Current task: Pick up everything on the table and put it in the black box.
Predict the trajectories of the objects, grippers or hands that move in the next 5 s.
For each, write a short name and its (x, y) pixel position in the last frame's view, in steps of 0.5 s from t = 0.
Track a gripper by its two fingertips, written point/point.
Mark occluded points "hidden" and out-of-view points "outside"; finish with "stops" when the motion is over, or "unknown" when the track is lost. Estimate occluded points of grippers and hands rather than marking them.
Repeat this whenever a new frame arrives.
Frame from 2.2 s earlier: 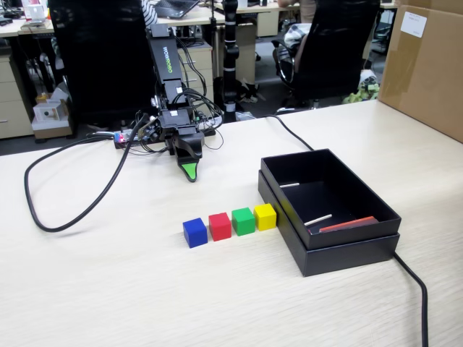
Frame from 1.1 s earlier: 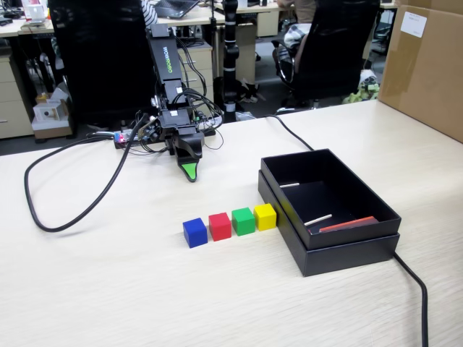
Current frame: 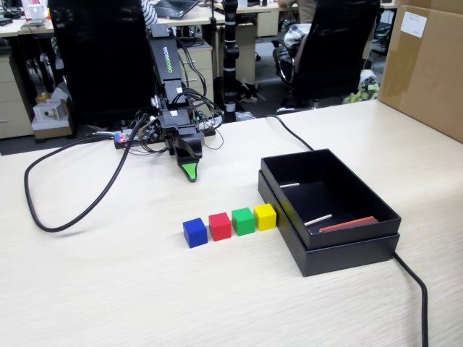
blue cube: (195, 233) (195, 233) (195, 233) (195, 233) (195, 233) (191, 231) (255, 185) (304, 171) (312, 197) (314, 202) (314, 202)
black robot gripper: (192, 181)/(198, 160) (192, 181)/(198, 160) (187, 167)/(195, 163) (189, 196)/(200, 202) (190, 225)/(204, 241) (185, 230)/(194, 246) (247, 191)/(263, 194) (293, 176)/(318, 174) (301, 196)/(325, 196) (270, 170)/(299, 162) (239, 186)/(264, 187)

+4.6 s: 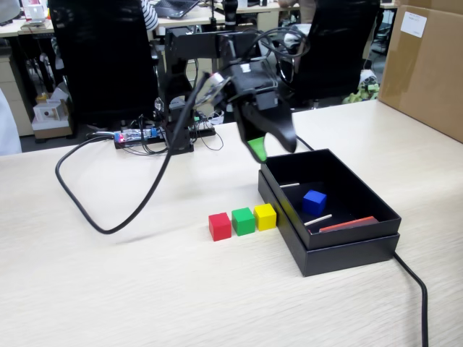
red cube: (220, 226) (220, 226) (220, 226) (218, 219) (221, 203) (256, 197) (292, 192) (314, 189) stops
black robot gripper: (262, 162)/(292, 152) (234, 192)/(257, 196) (211, 218)/(228, 233) (211, 219)/(223, 234) (215, 207)/(223, 216) (249, 200)/(264, 205) (282, 193)/(305, 194) (284, 185)/(311, 185) (238, 175)/(264, 177) (224, 188)/(245, 201) (228, 204)/(247, 221)

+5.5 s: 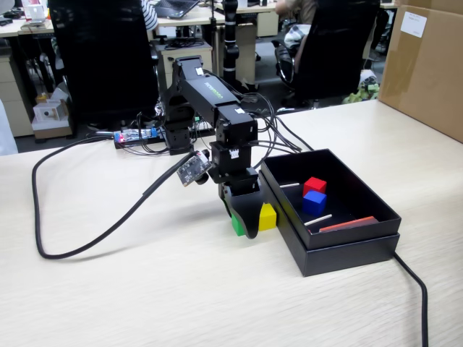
green cube: (243, 221) (268, 179) (295, 165) (312, 186) stops
yellow cube: (265, 217) (265, 217) (265, 217) (265, 217) (265, 217) (265, 217) (265, 217) (265, 217) (265, 217) (264, 216) (259, 193)
black robot gripper: (235, 219)/(252, 238) (259, 183)/(276, 190) (285, 172)/(305, 169) (303, 187)/(327, 183) (297, 172)/(331, 167) (258, 160)/(287, 154) (235, 173)/(255, 176) (240, 191)/(257, 205) (248, 203)/(266, 220) (255, 216)/(267, 231) (250, 199)/(258, 208)

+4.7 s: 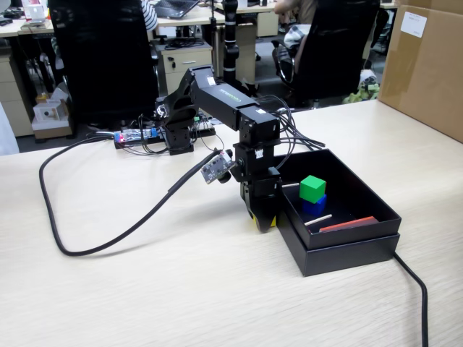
yellow cube: (264, 215) (255, 178) (282, 169) (309, 160) (315, 164) (316, 171) (317, 176) stops
black robot gripper: (256, 219)/(264, 232) (245, 186)/(254, 192) (273, 177)/(287, 179) (300, 167)/(320, 165) (289, 151)/(313, 142) (269, 134)/(296, 117) (235, 136)/(257, 118) (201, 162)/(211, 147) (195, 177)/(201, 160) (193, 181)/(197, 162) (192, 181)/(197, 161)

